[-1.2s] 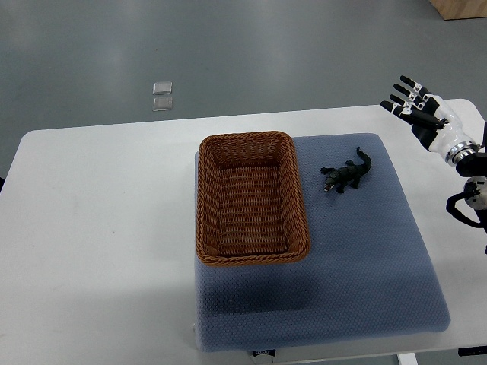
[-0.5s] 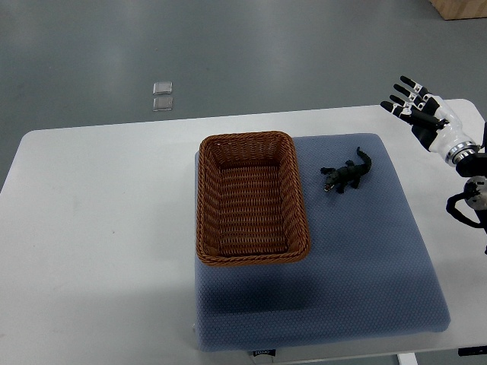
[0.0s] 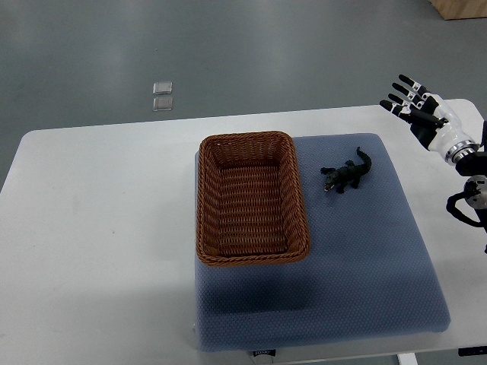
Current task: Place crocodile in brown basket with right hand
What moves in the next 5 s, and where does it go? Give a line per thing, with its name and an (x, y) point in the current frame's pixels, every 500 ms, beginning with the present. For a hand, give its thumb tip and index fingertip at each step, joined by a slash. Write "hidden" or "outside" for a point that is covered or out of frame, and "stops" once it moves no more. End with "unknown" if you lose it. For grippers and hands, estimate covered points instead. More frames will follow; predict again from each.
white and black robot hand: (400, 115)/(399, 76) (402, 112)/(402, 73) (404, 110)/(404, 71) (385, 121)/(385, 79) (361, 136)/(362, 89) (353, 154)/(345, 107) (356, 174)/(334, 129) (358, 190)/(326, 148) (361, 195)/(329, 153) (360, 191)/(325, 151) (359, 191)/(322, 154)

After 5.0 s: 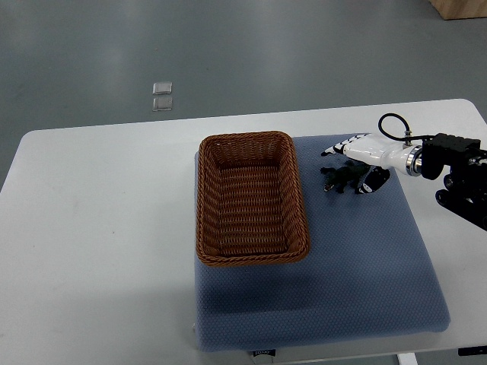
dark toy crocodile: (347, 173) (346, 173) (346, 173) (343, 157) (340, 136) (275, 150) (249, 188) (248, 205) (249, 214) stops
white and black robot hand: (359, 191)/(322, 154) (357, 189)/(325, 161) (354, 185)/(331, 166) (350, 168)/(332, 149) (347, 148)/(330, 128) (288, 163)/(264, 140) (264, 199)/(234, 179) (265, 204)/(233, 181) (272, 171)/(232, 120) (324, 103)/(336, 50) (343, 102)/(363, 70)

